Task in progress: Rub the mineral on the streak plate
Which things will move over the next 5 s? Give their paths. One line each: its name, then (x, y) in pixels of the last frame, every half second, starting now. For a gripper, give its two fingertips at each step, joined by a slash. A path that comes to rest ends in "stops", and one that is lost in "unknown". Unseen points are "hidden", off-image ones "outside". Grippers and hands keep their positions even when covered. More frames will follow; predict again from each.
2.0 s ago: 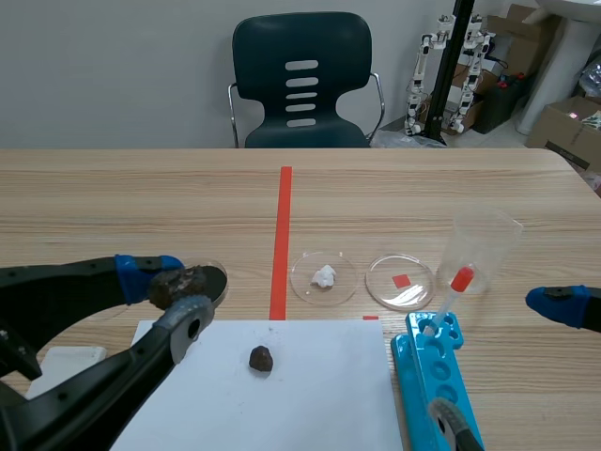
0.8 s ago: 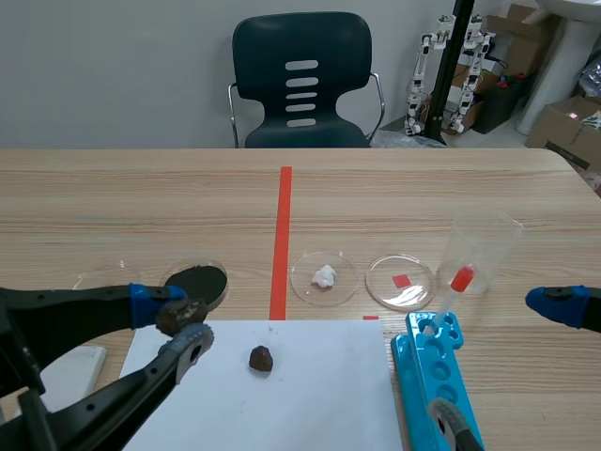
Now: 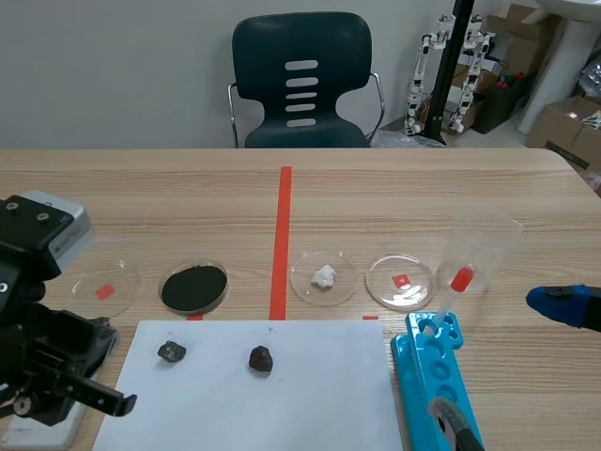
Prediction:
left gripper: (88, 323)/(113, 335) (39, 353)/(63, 356) (39, 321)/(62, 324) (44, 346)/(65, 351) (52, 351)/(73, 356) (61, 350)/(81, 356) (69, 350)/(90, 355) (62, 348)/(82, 354) (59, 347)/(79, 353) (71, 347)/(92, 352) (70, 347)/(90, 352)

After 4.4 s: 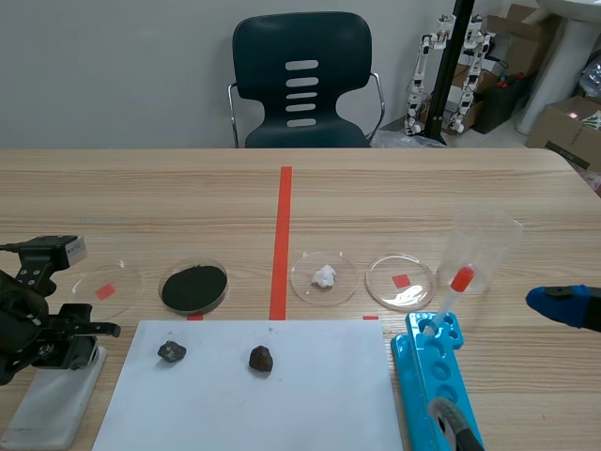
dark brown mineral rock: hidden hidden hidden hidden hidden hidden hidden (113, 205) (120, 286) (124, 325) (125, 323)
left gripper: (71, 347)/(92, 352) (70, 347)/(90, 352) (69, 347)/(89, 352) (66, 348)/(86, 354) (69, 348)/(90, 354) (39, 346)/(60, 352) (48, 288)/(71, 293) (90, 214)/(120, 226) (114, 274)/(139, 295) (121, 310)/(143, 334) (121, 308)/(144, 332)

